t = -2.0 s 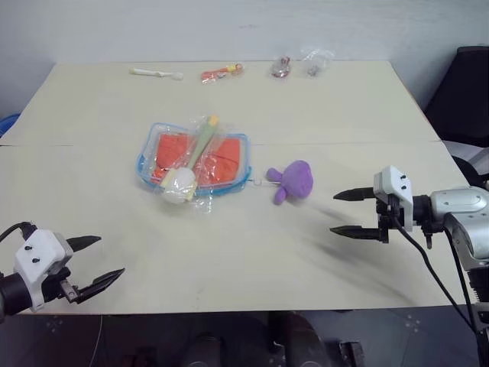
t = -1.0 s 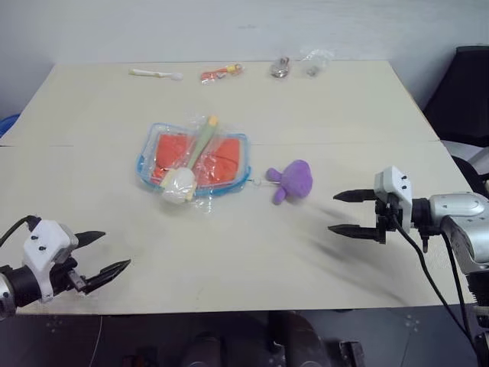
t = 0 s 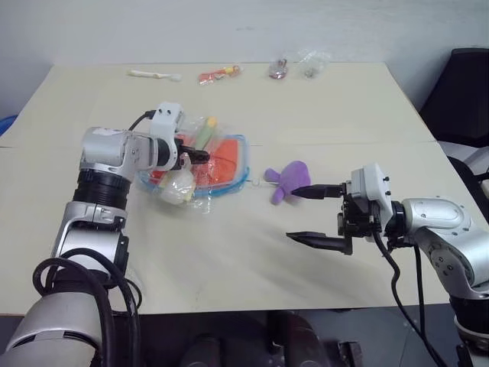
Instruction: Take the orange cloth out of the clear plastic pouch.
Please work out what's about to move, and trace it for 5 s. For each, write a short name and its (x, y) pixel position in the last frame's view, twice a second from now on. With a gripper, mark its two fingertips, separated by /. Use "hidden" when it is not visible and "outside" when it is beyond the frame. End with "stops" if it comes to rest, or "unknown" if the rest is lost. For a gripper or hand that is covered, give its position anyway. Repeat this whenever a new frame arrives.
green sponge brush in plastic wrap: (190, 164) (193, 161) (74, 167) (27, 223) (27, 223) (27, 223) (27, 223) (27, 223) (27, 223) (37, 218) (37, 218)
clear plastic pouch with blue trim: (195, 160) (195, 160) (188, 161) (195, 159) (195, 159) (189, 161) (195, 159) (195, 159) (228, 191) (223, 191) (224, 191)
orange cloth: (196, 160) (196, 160) (189, 161) (196, 159) (196, 159) (190, 161) (196, 159) (196, 159) (228, 192) stops
purple plush zipper charm: (293, 181) (293, 181) (285, 180) (292, 181) (292, 181) (284, 180) (292, 181) (292, 181) (305, 185) (312, 201) (313, 204)
left gripper: (206, 153)/(210, 158) (199, 154)/(200, 158) (80, 158)/(84, 168) (53, 190)/(59, 202) (109, 159)/(129, 197) (168, 174)/(169, 213) (152, 157)/(154, 192) (151, 171)/(151, 177) (180, 207)/(180, 212) (182, 215)/(182, 219) (182, 213)/(182, 218)
right gripper: (290, 193)/(286, 234) (290, 191)/(283, 233) (268, 194)/(271, 239) (258, 194)/(266, 239) (264, 187)/(267, 231) (280, 183)/(275, 225) (276, 186)/(271, 229) (276, 184)/(270, 227) (298, 206)/(296, 248) (309, 217)/(308, 259) (308, 213)/(307, 256)

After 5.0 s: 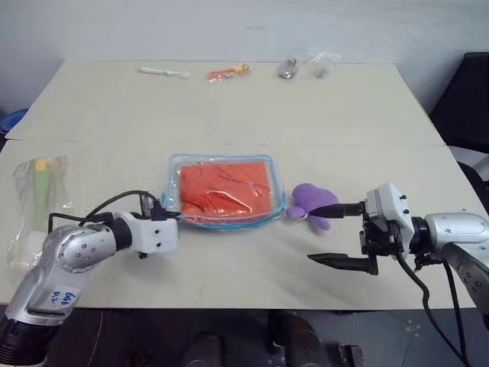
green sponge brush in plastic wrap: (37, 218) (37, 218) (37, 218) (35, 219) (26, 226) stops
clear plastic pouch with blue trim: (224, 191) (225, 198) (225, 200) (224, 201) (215, 202) (215, 202) (214, 204) stops
orange cloth: (225, 191) (226, 198) (227, 201) (225, 201) (218, 202) (218, 202) (216, 205) stops
purple plush zipper charm: (313, 204) (313, 205) (313, 205) (310, 203) (304, 201) (315, 204) (271, 226) (267, 268) (260, 271) (255, 274) (256, 274)
left gripper: (182, 213)/(182, 218) (180, 215)/(178, 224) (177, 210)/(180, 238) (176, 192)/(184, 236) (196, 182)/(202, 227) (202, 187)/(209, 231) (206, 187)/(214, 230) (204, 199)/(213, 243) (208, 203)/(216, 247) (212, 208)/(217, 255) (217, 219)/(222, 265)
right gripper: (308, 213)/(307, 256) (308, 213)/(308, 256) (311, 206)/(308, 248) (316, 181)/(306, 214) (312, 188)/(299, 204) (319, 198)/(313, 206) (278, 216)/(276, 229) (267, 253)/(271, 264) (256, 253)/(267, 275) (251, 247)/(265, 294) (270, 187)/(275, 227)

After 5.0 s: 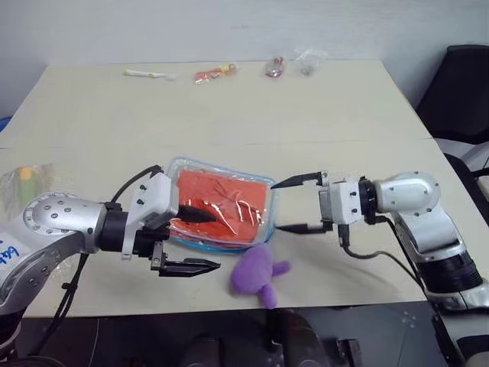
purple plush zipper charm: (256, 274) (256, 274) (257, 274) (259, 273) (260, 272) (262, 271) (266, 270) stops
left gripper: (217, 219)/(222, 265) (221, 240)/(228, 286) (220, 240)/(227, 285) (221, 243)/(231, 283) (226, 252)/(243, 279) (240, 265)/(258, 277) (249, 272)/(254, 276) (244, 265)/(246, 269) (245, 262)/(247, 266) (236, 267)/(238, 270) (231, 247)/(234, 250)
right gripper: (270, 187)/(275, 227) (263, 214)/(271, 240) (260, 229)/(266, 241) (258, 232)/(263, 239) (261, 231)/(265, 236) stops

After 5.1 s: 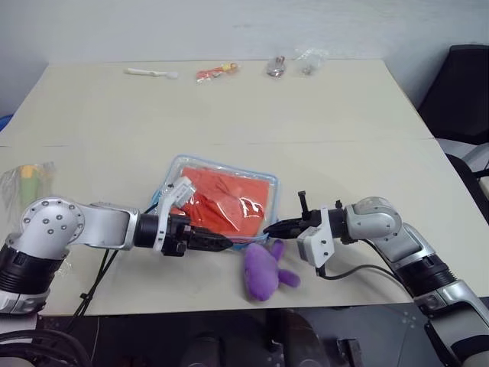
clear plastic pouch with blue trim: (218, 203) (218, 203) (218, 202) (219, 201) (219, 200) (221, 199) (224, 199) (223, 203) (225, 204) (230, 203) (233, 203)
orange cloth: (220, 203) (220, 203) (221, 203) (221, 202) (220, 201) (223, 200) (225, 201) (225, 204) (228, 205) (233, 204) (235, 204)
purple plush zipper charm: (267, 270) (267, 270) (273, 269) (249, 267) (216, 273) (172, 265) (130, 249) (111, 242) (105, 238) (111, 234) (115, 234)
left gripper: (231, 242)/(234, 245) (254, 267)/(258, 271) (266, 264)/(270, 269) (244, 263)/(246, 266) (209, 269)/(211, 272) (164, 261)/(166, 264) (124, 245)/(126, 249) (107, 239)/(110, 243) (93, 226)/(102, 239) (92, 202)/(108, 235) (167, 193)/(165, 233)
right gripper: (263, 231)/(267, 235) (263, 231)/(267, 235) (263, 231)/(267, 235) (263, 230)/(267, 234) (264, 227)/(268, 231) (270, 222)/(274, 226) (277, 218)/(281, 224) (282, 215)/(287, 227) (290, 211)/(298, 239) (301, 213)/(308, 255) (288, 209)/(291, 255)

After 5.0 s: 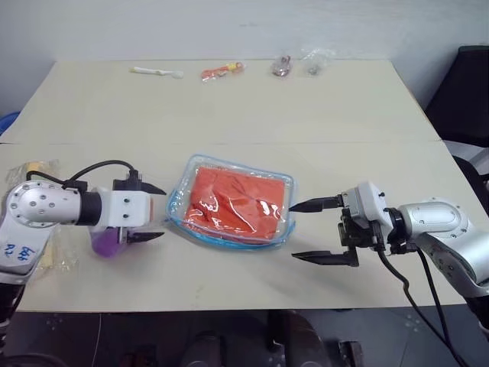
clear plastic pouch with blue trim: (233, 203) (233, 203) (243, 200) (255, 197) (264, 197) (265, 196) (267, 196) stops
orange cloth: (235, 204) (235, 204) (244, 201) (254, 198) (261, 197) (263, 196) (266, 196) stops
purple plush zipper charm: (115, 234) (115, 234) (134, 232) (157, 231) (171, 229) (173, 229) (175, 229) stops
left gripper: (167, 193)/(165, 233) (181, 203)/(178, 221) (195, 206)/(193, 215) (212, 206)/(212, 213) (225, 207)/(225, 213) (228, 207)/(229, 213) (231, 209)/(231, 214) (232, 209)/(233, 215) (233, 207)/(234, 212) stops
right gripper: (288, 209)/(291, 255) (287, 206)/(287, 250) (285, 212)/(285, 244) (282, 218)/(283, 235) (278, 206)/(276, 233) (279, 209)/(275, 232) (281, 214)/(277, 233) (287, 216)/(280, 240) (279, 227)/(277, 239) (283, 223)/(280, 234) (287, 217)/(284, 229)

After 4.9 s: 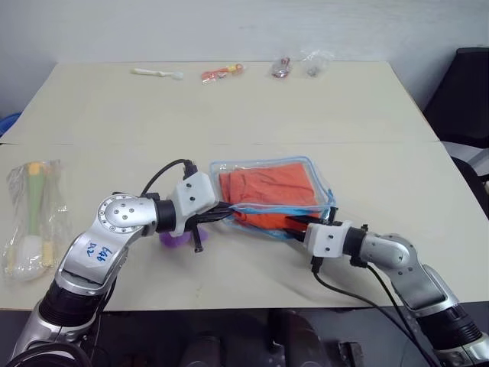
clear plastic pouch with blue trim: (270, 196) (270, 195) (266, 193) (263, 190) (267, 192) (280, 190) (287, 180) (286, 175) (281, 169) (258, 167) (244, 164)
orange cloth: (268, 196) (268, 196) (263, 193) (258, 191) (263, 198) (267, 209) (261, 216) (253, 218) (250, 218) (269, 210) (303, 183)
purple plush zipper charm: (179, 229) (179, 229) (181, 229) (184, 229) (187, 229) (189, 229) (192, 227) (197, 218) (203, 204) (203, 205) (209, 213)
left gripper: (234, 206)/(235, 211) (234, 206)/(235, 211) (236, 205)/(237, 210) (238, 203)/(238, 209) (236, 202)/(237, 207) (236, 194)/(237, 199) (234, 183)/(236, 186) (233, 167)/(236, 171) (231, 158)/(235, 161) (218, 171)/(225, 176) (211, 191)/(227, 200)
right gripper: (286, 217)/(283, 229) (292, 212)/(284, 230) (292, 202)/(277, 225) (282, 201)/(269, 220) (275, 213)/(270, 226) (278, 218)/(275, 229) (279, 216)/(274, 231) (273, 217)/(268, 233) (272, 216)/(267, 233) (301, 200)/(296, 215) (341, 163)/(335, 178)

